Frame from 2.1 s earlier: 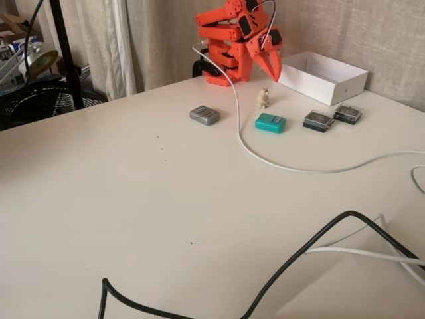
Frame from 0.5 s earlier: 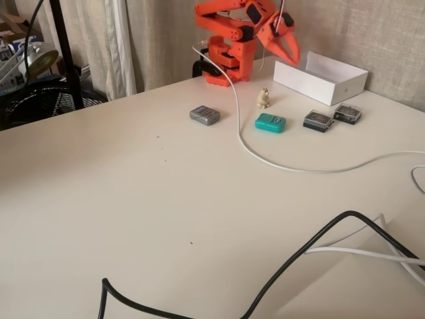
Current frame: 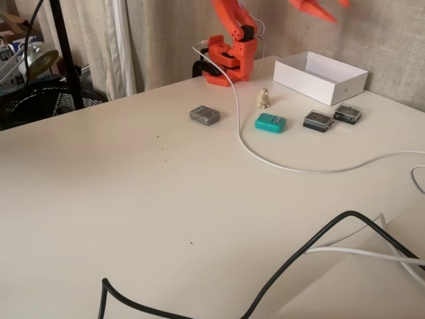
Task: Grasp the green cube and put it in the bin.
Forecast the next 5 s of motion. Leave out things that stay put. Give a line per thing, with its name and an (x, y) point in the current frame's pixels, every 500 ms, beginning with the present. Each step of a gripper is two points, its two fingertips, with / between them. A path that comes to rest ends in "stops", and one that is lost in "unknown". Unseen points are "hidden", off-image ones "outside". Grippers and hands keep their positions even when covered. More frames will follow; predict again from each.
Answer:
teal green rounded case: (270, 123) (270, 123) (270, 123) (270, 123) (270, 123) (270, 123) (270, 124) (303, 102) (358, 59) (358, 48) (333, 64)
orange robot gripper: (337, 22)/(348, 7) (325, 41)/(336, 27) (303, 70)/(309, 65) (281, 99)/(282, 104) (271, 115)/(270, 125) (270, 121)/(267, 132) (270, 122)/(268, 134) (298, 102)/(309, 107) (346, 63)/(373, 53) (347, 56)/(368, 40) (322, 70)/(341, 60)

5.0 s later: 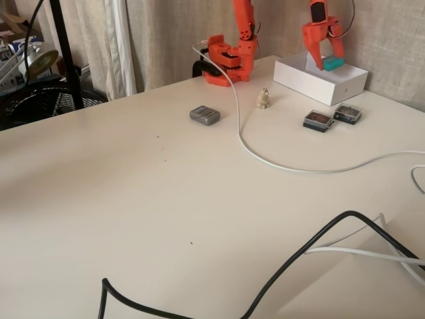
teal green rounded case: (333, 64) (331, 74) (329, 85) stops
orange robot gripper: (322, 70)/(341, 60) (341, 59)/(359, 43) (359, 49)/(377, 27) (331, 60)/(347, 42) (302, 71)/(317, 58) (279, 80)/(291, 73) (278, 81)/(281, 78) stops

